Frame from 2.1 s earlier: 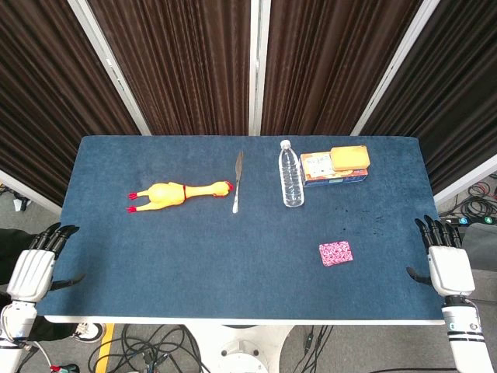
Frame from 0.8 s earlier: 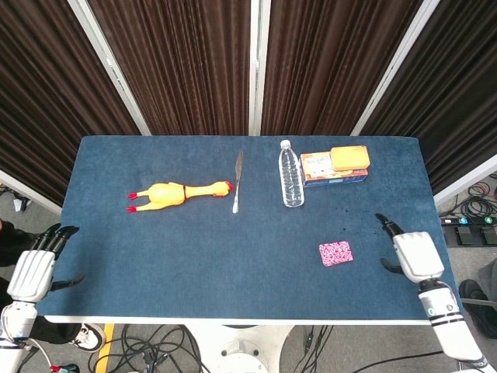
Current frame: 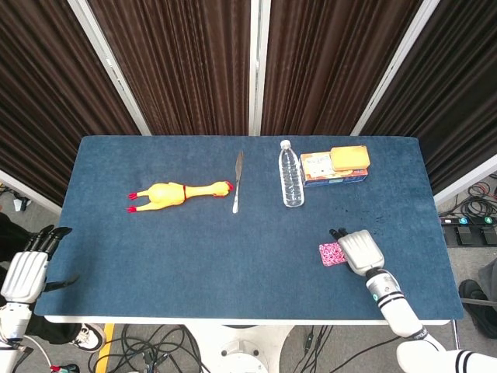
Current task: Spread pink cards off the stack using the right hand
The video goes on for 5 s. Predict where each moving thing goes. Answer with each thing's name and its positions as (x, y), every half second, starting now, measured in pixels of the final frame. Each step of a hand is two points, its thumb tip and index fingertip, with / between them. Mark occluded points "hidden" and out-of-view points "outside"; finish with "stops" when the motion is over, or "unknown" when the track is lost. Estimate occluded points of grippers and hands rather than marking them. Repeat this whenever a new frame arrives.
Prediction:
pink patterned card: (335, 253) (335, 253) (335, 253) (335, 253) (335, 253) (335, 253) (335, 252) (329, 250) (301, 250) (285, 254) (286, 256)
left robot hand: (78, 276)/(72, 229) (78, 276)/(71, 229) (78, 276)/(71, 229) (78, 276)/(71, 229) (77, 276)/(69, 230) (77, 277)/(68, 230) (76, 277)/(67, 230) (74, 277)/(66, 229) (73, 276)/(64, 230) stops
right robot hand: (346, 263)/(330, 231) (342, 263)/(326, 232) (342, 263)/(326, 234) (340, 263)/(326, 236) (340, 264)/(326, 239) (339, 264)/(326, 240) (338, 263)/(327, 239) (332, 262)/(321, 237) (306, 261)/(292, 236) (291, 266)/(274, 242) (294, 266)/(276, 241)

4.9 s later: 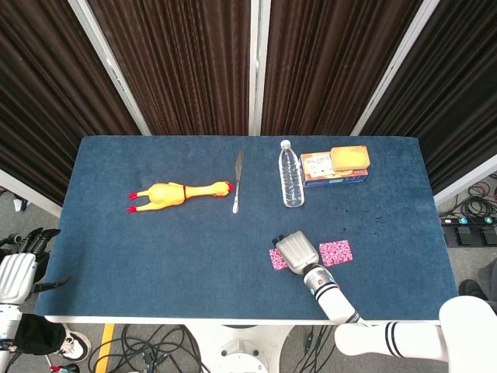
right robot hand: (291, 267)/(273, 242) (304, 262)/(284, 235) (335, 261)/(319, 231) (340, 264)/(326, 234) (342, 265)/(328, 236) (338, 266)/(325, 239) (336, 266)/(324, 240) (337, 265)/(326, 241) (337, 265)/(326, 240) (337, 263)/(326, 238) (335, 260)/(324, 234)

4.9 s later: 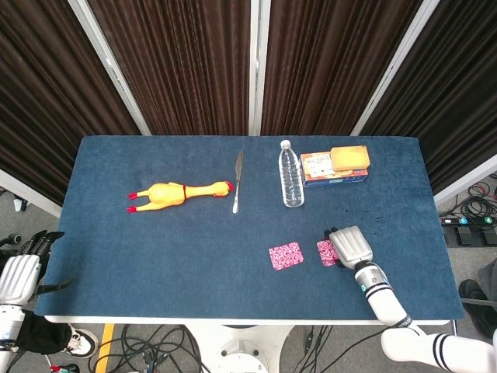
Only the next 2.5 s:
pink patterned card: (333, 249) (326, 238) (312, 226) (306, 225) stops
right robot hand: (337, 262)/(326, 236) (328, 251)/(317, 225) (315, 238)/(303, 213) (309, 237)/(296, 213) (310, 239)/(296, 213) (312, 242)/(296, 214)

